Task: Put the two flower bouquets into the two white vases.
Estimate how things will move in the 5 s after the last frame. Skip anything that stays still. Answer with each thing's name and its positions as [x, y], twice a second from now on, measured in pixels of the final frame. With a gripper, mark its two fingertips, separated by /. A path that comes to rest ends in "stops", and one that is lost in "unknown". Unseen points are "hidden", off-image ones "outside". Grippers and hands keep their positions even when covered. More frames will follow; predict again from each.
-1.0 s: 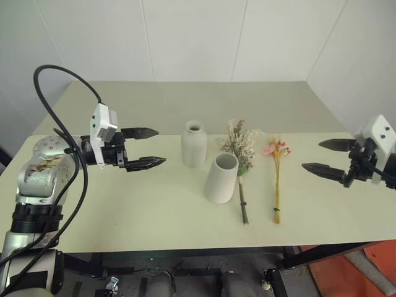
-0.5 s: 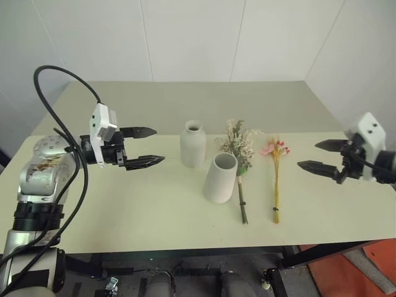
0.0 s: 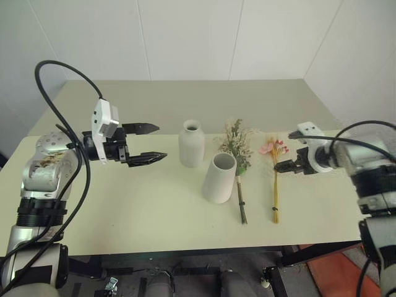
wheat bouquet with pink flowers: [277, 173] [281, 157] [287, 136] [256, 28] [208, 36] [187, 70] [183, 92] stops
dried bouquet with roses and white sprigs: [238, 163] [237, 163] [235, 163] [233, 163] [233, 163] [233, 163] [233, 163] [234, 163] [236, 163] [239, 162] [253, 124]
left gripper: [160, 128]/[168, 155] [158, 128]/[166, 154] [156, 128]/[165, 154] [136, 127]/[150, 151] [131, 127]/[146, 151] [130, 127]/[145, 150] [133, 124]/[147, 149] [140, 127]/[150, 153] [143, 128]/[153, 155] stops
right gripper: [288, 137]/[274, 168] [285, 135]/[275, 157] [288, 130]/[280, 139] [255, 40]/[250, 41] [207, 46]/[202, 46] [193, 79]/[185, 82] [220, 97]/[198, 114] [265, 108]/[241, 142] [245, 151]/[236, 180] [241, 168]/[236, 181] [251, 139]/[247, 144]

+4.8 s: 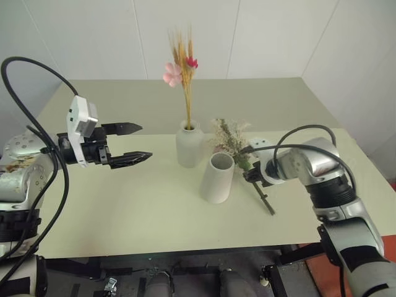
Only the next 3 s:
dried bouquet with roses and white sprigs: [243, 160] [268, 70] [258, 50] [235, 74] [228, 91] [227, 101] [230, 108]
left gripper: [143, 127]/[153, 154] [146, 127]/[155, 153] [146, 125]/[155, 152] [146, 126]/[152, 154] [144, 130]/[146, 159] [141, 127]/[142, 157] [141, 126]/[142, 156]
right gripper: [248, 170]/[243, 176] [256, 93]/[252, 96] [240, 89]/[236, 91] [221, 121]/[216, 124] [222, 132]/[216, 139] [239, 145]/[229, 160] [269, 160]/[259, 184]

